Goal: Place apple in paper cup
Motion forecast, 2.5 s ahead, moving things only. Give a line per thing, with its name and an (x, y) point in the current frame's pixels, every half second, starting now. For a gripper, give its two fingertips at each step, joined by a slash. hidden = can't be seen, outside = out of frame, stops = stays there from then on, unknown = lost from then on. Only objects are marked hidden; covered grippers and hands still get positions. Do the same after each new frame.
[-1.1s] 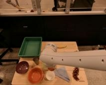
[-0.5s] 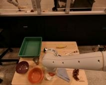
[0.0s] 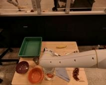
robot's right gripper: (50, 75)/(49, 75) (50, 75)/(48, 75) (50, 75)/(48, 75) (50, 75)/(48, 75) (52, 76)/(46, 75) (55, 76)/(43, 75)

